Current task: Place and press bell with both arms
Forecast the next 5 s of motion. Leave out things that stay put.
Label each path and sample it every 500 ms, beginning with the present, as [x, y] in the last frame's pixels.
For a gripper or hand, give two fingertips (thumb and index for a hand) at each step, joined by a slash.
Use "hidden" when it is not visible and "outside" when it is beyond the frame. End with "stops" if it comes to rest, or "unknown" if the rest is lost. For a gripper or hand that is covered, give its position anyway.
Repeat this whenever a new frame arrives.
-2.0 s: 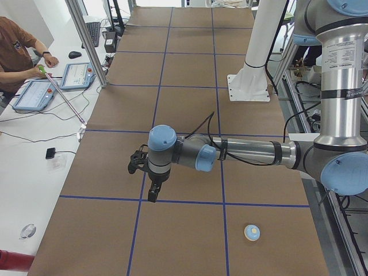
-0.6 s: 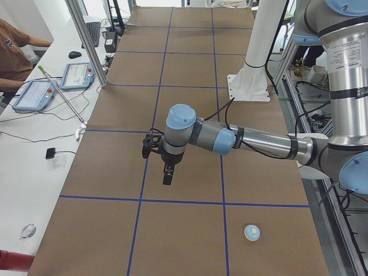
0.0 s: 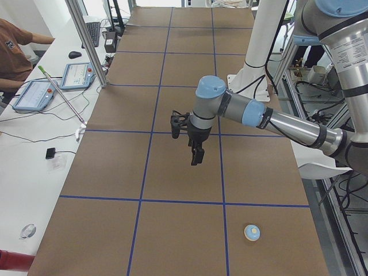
hand on the right: [53, 39]/[55, 40] [51, 40]/[54, 41] [36, 62]/[40, 62] stops
robot's left gripper: [193, 165]/[190, 147] [210, 146]/[203, 132] [217, 147]/[204, 137] [230, 153]/[213, 149] [240, 174]/[220, 176] [246, 190]/[225, 192] [249, 203]/[229, 206] [250, 219]/[230, 220] [252, 222]/[232, 223] [254, 224]/[234, 225] [255, 227]/[235, 227]

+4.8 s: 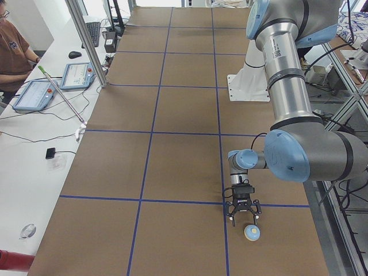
light blue bell with yellow button: [252, 232] [252, 232] [252, 232] [253, 233] [254, 234] [257, 222] [261, 208] [237, 183] [207, 157] [182, 136] [154, 113]
robot's left gripper: [255, 226]/[235, 226] [257, 227]/[237, 228] [260, 230]/[240, 231] [261, 233]/[241, 234] [261, 235]/[247, 235] [265, 239]/[250, 239] [269, 213]/[254, 213] [261, 191]/[246, 191] [219, 164]/[207, 162] [177, 133]/[169, 129] [148, 111]/[146, 105]

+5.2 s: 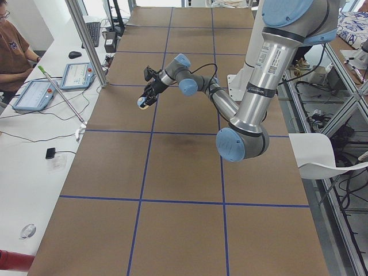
light blue bell with yellow button: [143, 103] [148, 92] [153, 80] [157, 79] [161, 77] [161, 78] [160, 79] [159, 80] [160, 82] stops
robot's left gripper: [141, 107]/[141, 100] [138, 95]/[141, 88] [152, 83]/[155, 76] [160, 76]/[163, 71] [160, 79]/[163, 74] [159, 81]/[162, 75] [157, 81]/[160, 77] [156, 83]/[160, 78] [156, 81]/[161, 74] [144, 78]/[150, 70] [130, 90]/[136, 81]
robot's right gripper: [191, 6]/[191, 2] [191, 6]/[191, 2] [190, 6]/[190, 2] [188, 6]/[188, 2] [188, 6]/[188, 2] [188, 6]/[187, 2] [188, 6]/[187, 2] [187, 6]/[187, 2] [187, 5]/[187, 2] [183, 4]/outside [171, 11]/[171, 8]

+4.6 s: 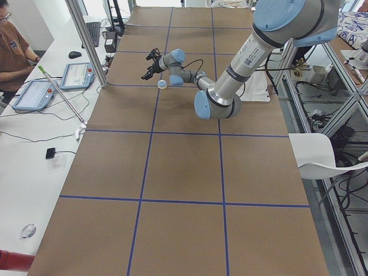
robot's left gripper: [139, 80]/[145, 72] [127, 95]/[134, 86] [121, 116]/[129, 106] [124, 137]/[134, 127] [127, 145]/[138, 134] [128, 146]/[138, 135] stops
robot's right gripper: [181, 4]/[180, 0] [167, 16]/[168, 13] [165, 36]/[168, 33] [166, 51]/[166, 51] [161, 64]/[161, 64] [160, 74]/[160, 74] [160, 78]/[160, 78] stops

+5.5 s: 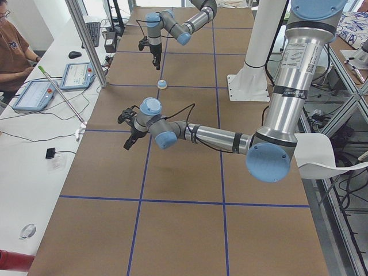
hand on the right: [37, 62]/[41, 61] [43, 53]/[46, 53] [49, 44]/[51, 45] [54, 37]/[56, 38] [55, 36]/[57, 37] outside outside outside outside outside outside
robot's left gripper: [127, 149]/[137, 137] [124, 159]/[136, 147] [122, 184]/[135, 170] [132, 196]/[144, 178] [143, 201]/[153, 181] [151, 207]/[160, 187] [150, 208]/[159, 188] [149, 208]/[159, 188] stops
robot's right gripper: [160, 67]/[160, 67] [163, 48]/[164, 43] [169, 26]/[167, 19] [182, 9]/[179, 3] [188, 6]/[186, 1] [188, 4]/[187, 0] stops

